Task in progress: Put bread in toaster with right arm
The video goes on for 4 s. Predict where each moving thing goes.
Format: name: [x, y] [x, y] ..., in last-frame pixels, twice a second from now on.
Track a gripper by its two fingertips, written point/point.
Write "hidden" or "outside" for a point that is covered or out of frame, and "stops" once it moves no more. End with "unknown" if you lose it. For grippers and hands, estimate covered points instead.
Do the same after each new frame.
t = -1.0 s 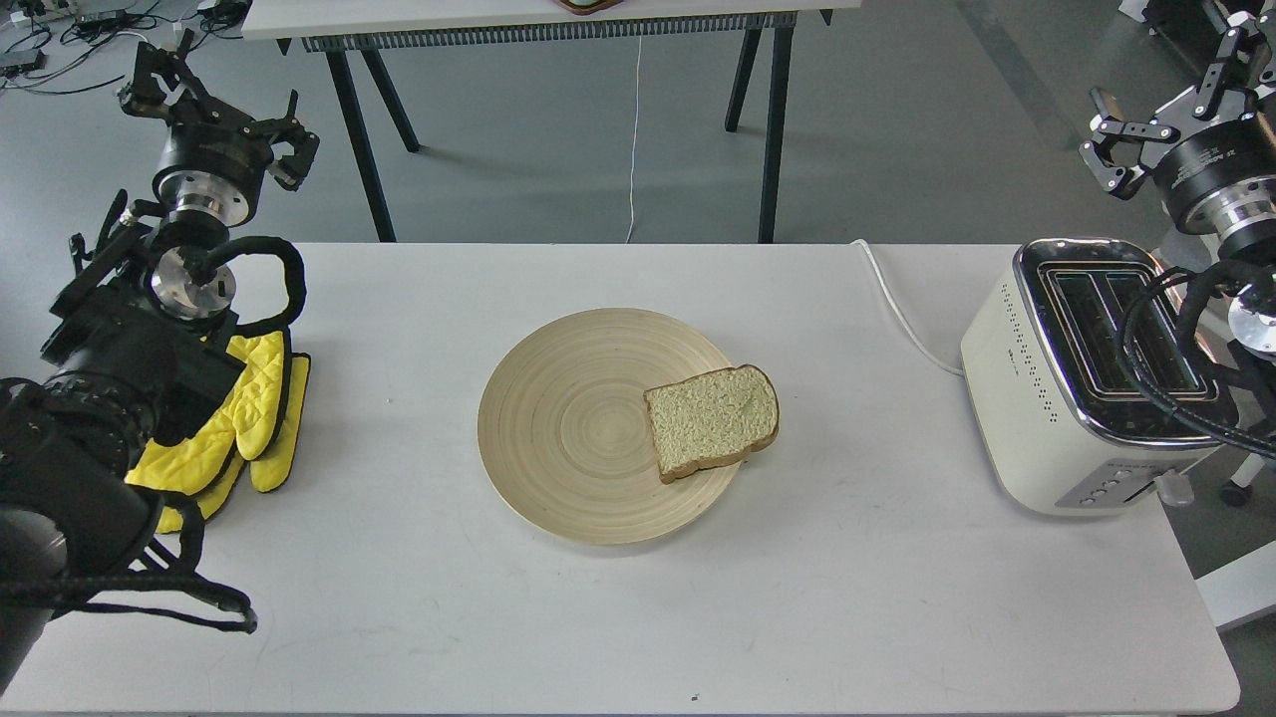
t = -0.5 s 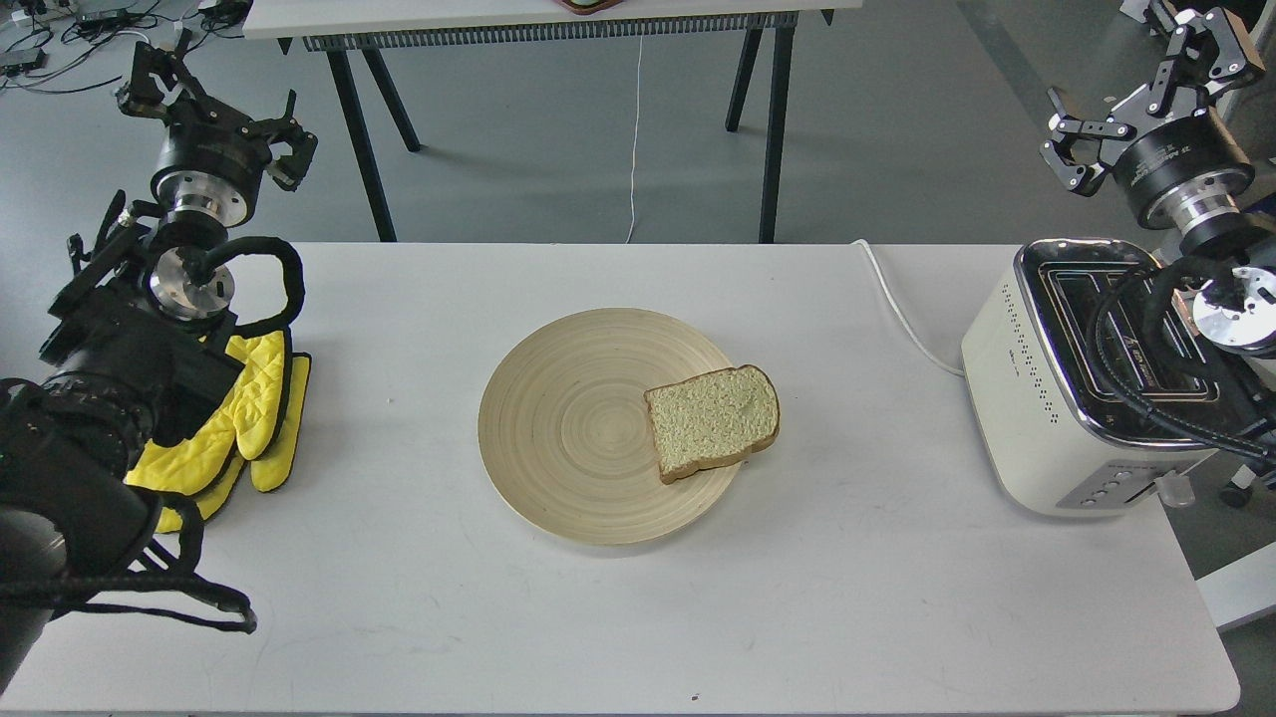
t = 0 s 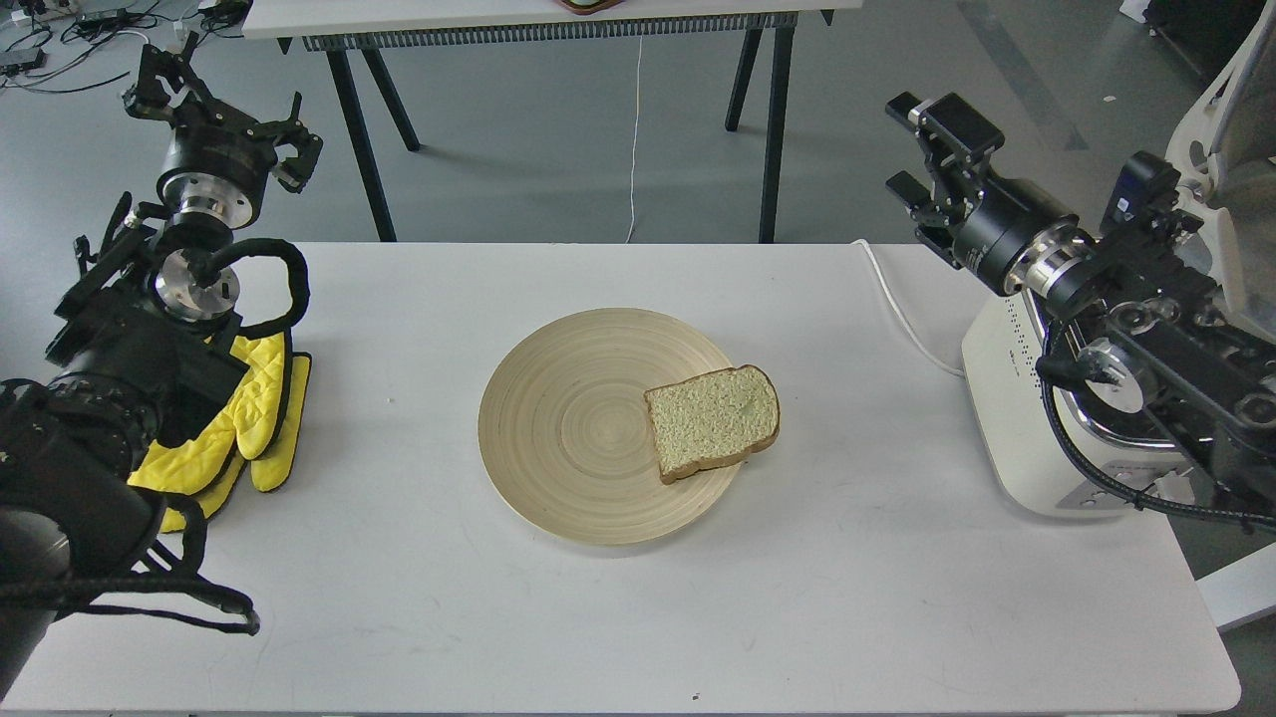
slice of bread: [710, 420] [710, 420] [711, 416] [735, 354] [875, 320] [1036, 302] [1152, 289] [1120, 307] [1087, 326]
robot's right gripper: [887, 123]/[892, 186] [758, 339]/[795, 356] [754, 398]/[760, 401] [775, 322]/[778, 324] [1061, 153]/[1066, 154] [1223, 228]/[1230, 229] [1214, 244]/[1220, 245] [1220, 261]/[1228, 262] [1145, 236]/[1206, 247]

